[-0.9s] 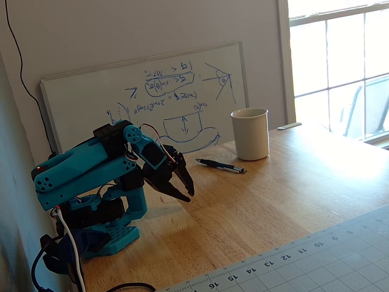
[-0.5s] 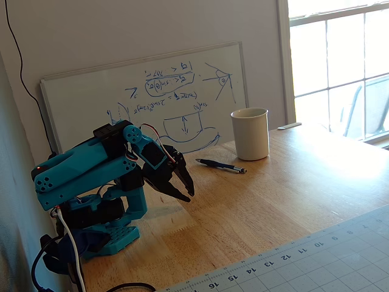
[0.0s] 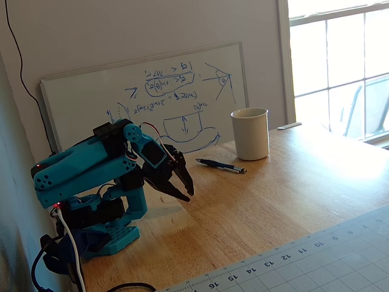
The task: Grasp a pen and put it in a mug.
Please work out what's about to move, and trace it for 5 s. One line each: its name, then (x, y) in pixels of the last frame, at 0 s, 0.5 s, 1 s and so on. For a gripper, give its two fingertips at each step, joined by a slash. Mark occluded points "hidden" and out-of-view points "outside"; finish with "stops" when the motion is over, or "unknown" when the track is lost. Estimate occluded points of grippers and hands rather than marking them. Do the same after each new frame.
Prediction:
dark blue pen: (221, 165) (221, 165) (221, 165) (221, 165) (221, 165) (221, 165) (221, 165) (214, 169) (212, 161) (219, 118) (223, 92)
gripper: (190, 201)/(191, 199) (188, 174)/(189, 172) (199, 174)/(215, 161) (218, 171)/(233, 159) (227, 168)/(240, 156) (220, 179)/(232, 169) (219, 179)/(232, 169) (220, 179)/(223, 176) (222, 171)/(225, 168) (233, 124)/(236, 120) (237, 90)/(238, 85)

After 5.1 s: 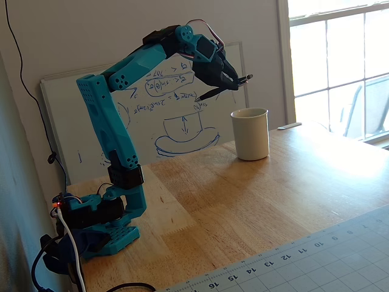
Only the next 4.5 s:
dark blue pen: (224, 88) (223, 79) (227, 82) (238, 80) (245, 85) (253, 118) (255, 125) stops
gripper: (238, 88)/(238, 83) (238, 73)/(236, 69) (238, 66)/(233, 65) (243, 54)/(239, 55) (251, 71)/(246, 71) (251, 72)/(237, 74) (249, 71)/(237, 58) (243, 109)/(245, 86) (219, 166)/(221, 161) (192, 198)/(196, 193)

